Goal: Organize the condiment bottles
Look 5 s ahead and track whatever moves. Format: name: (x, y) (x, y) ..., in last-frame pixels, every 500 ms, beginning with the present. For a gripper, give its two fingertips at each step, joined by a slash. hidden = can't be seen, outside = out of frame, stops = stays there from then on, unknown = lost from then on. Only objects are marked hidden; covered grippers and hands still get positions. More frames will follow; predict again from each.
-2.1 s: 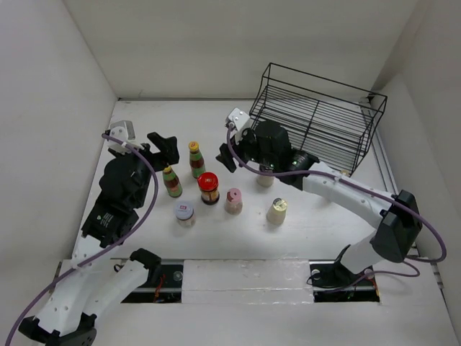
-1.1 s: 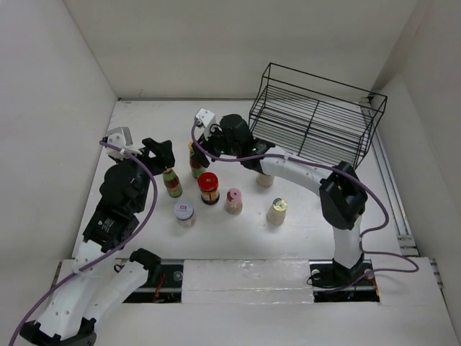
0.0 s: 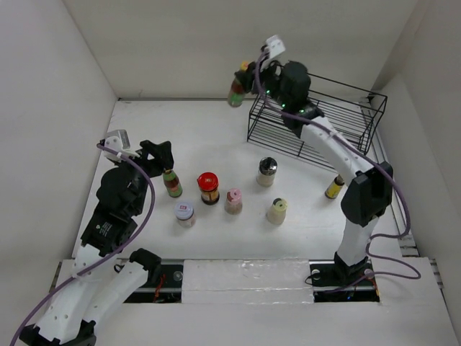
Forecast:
yellow-capped green-label sauce bottle: (238, 85) (279, 52) (279, 64) (275, 73) stops
yellow-capped green-label sauce bottle: (171, 180) (171, 180) (171, 180) (171, 180) (171, 180) (171, 180) (171, 179) (177, 168) (210, 117) (270, 70) (306, 48)
robot's left gripper: (148, 147)/(167, 141) (150, 147)/(169, 142) (151, 147)/(171, 142) (151, 146)/(171, 141) (147, 147)/(166, 141) (135, 151)/(153, 142) (132, 151)/(151, 142) (133, 151)/(151, 142) (133, 152)/(151, 143) (134, 152)/(153, 143) (136, 151)/(155, 143)
robot's right gripper: (235, 72)/(244, 67) (283, 21)/(293, 19) (282, 40)/(291, 39) (273, 57)/(287, 55) (274, 45)/(277, 44) (184, 165)/(191, 149) (164, 176)/(168, 158) (161, 170)/(163, 162) (197, 109)/(201, 102) (274, 42)/(283, 38) (304, 28)/(314, 26)

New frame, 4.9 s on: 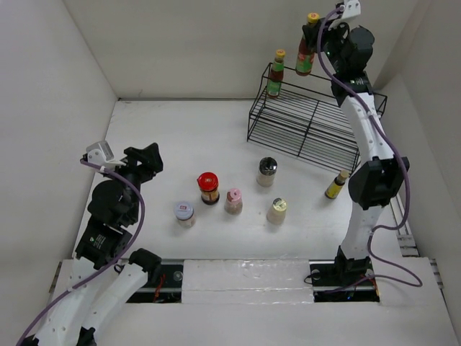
yellow-capped green-label sauce bottle: (307, 45) (302, 62) (298, 78) stops
red-lidded sauce jar: (208, 188) (208, 188) (208, 188) (208, 188) (208, 188) (208, 188) (210, 178) (280, 96) (327, 71) (323, 80) (319, 89)
robot's left gripper: (136, 152)/(154, 143) (137, 151)/(156, 143) (139, 151)/(158, 142) (139, 151)/(159, 142) stops
robot's right gripper: (304, 25)/(314, 22) (299, 42)/(308, 40) (296, 63)/(306, 62) (302, 53)/(308, 52) (220, 175)/(232, 156) (206, 195)/(215, 175) (205, 177)/(214, 163) (294, 73)/(314, 67) (323, 62)/(341, 61) (320, 68)/(337, 67) (313, 80)/(335, 79)

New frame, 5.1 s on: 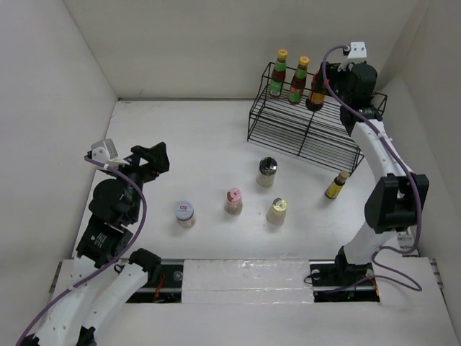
black-capped clear shaker: (267, 172) (267, 172) (265, 172) (288, 133) (336, 93) (348, 89) (347, 97) (344, 103) hidden (344, 103) (344, 103)
robot's left gripper: (139, 152)/(163, 142) (144, 150)/(159, 144) (145, 150)/(161, 144) (145, 150)/(161, 144) (144, 150)/(160, 144) (144, 150)/(160, 144) (143, 150)/(162, 143) (142, 151)/(162, 143) (135, 152)/(152, 144) stops
robot's right gripper: (316, 75)/(339, 74) (268, 149)/(285, 142) (261, 159)/(269, 155) (280, 130)/(283, 129) (364, 51)/(368, 52) (360, 65)/(363, 65) (350, 81)/(353, 81) (337, 76)/(354, 76) (215, 160)/(221, 147) (184, 220)/(188, 197) (177, 217)/(182, 198)

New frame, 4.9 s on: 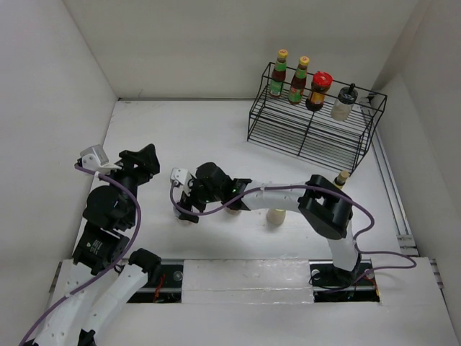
white-lidded small jar: (184, 214) (188, 205) (258, 101) hidden (309, 98) (279, 99) (271, 99) stops
robot's left gripper: (132, 153)/(150, 144) (133, 153)/(151, 144) (135, 153)/(153, 145) (136, 152)/(155, 145) (137, 152)/(155, 145) (137, 152)/(155, 145) (137, 152)/(156, 145) (138, 152)/(158, 145) (141, 152)/(162, 145) stops
robot's right gripper: (178, 218)/(183, 197) (181, 207)/(186, 191) (282, 84)/(301, 77) (350, 76)/(370, 77) (297, 89)/(314, 86) (269, 94)/(284, 90) (261, 92)/(281, 86) (286, 112)/(288, 111) (327, 161)/(349, 165) (339, 167)/(356, 172) (337, 170)/(345, 173)

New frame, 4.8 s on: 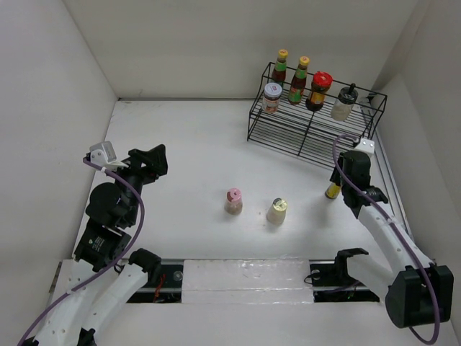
small yellow-label bottle: (336, 185) (321, 165) (297, 112) (289, 101) stops
pink-capped spice shaker: (233, 201) (233, 201) (233, 201) (233, 201) (233, 201) (233, 201) (233, 201) (233, 201) (232, 198) (271, 149) (314, 109)
robot's right gripper: (338, 171)/(347, 173) (324, 149)/(332, 151) (299, 86)/(307, 86) (289, 83)/(297, 82) (289, 85)/(297, 85) (285, 84)/(307, 80) (260, 137)/(266, 134) (228, 206)/(240, 184) (228, 200)/(235, 189) (271, 119)/(284, 113) (314, 106)/(328, 104)

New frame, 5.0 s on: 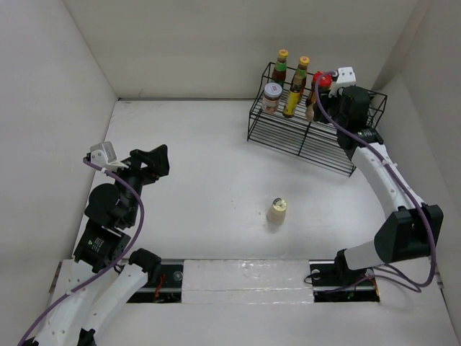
robot's right gripper: (314, 106)/(328, 104) (308, 110)/(325, 108) (301, 93)/(318, 90) (288, 80)/(301, 79) (288, 78)/(302, 78) (288, 82)/(300, 82) (289, 83)/(297, 83) (287, 92)/(296, 91) (284, 93)/(305, 91) (288, 122)/(291, 121) (268, 207)/(289, 196)

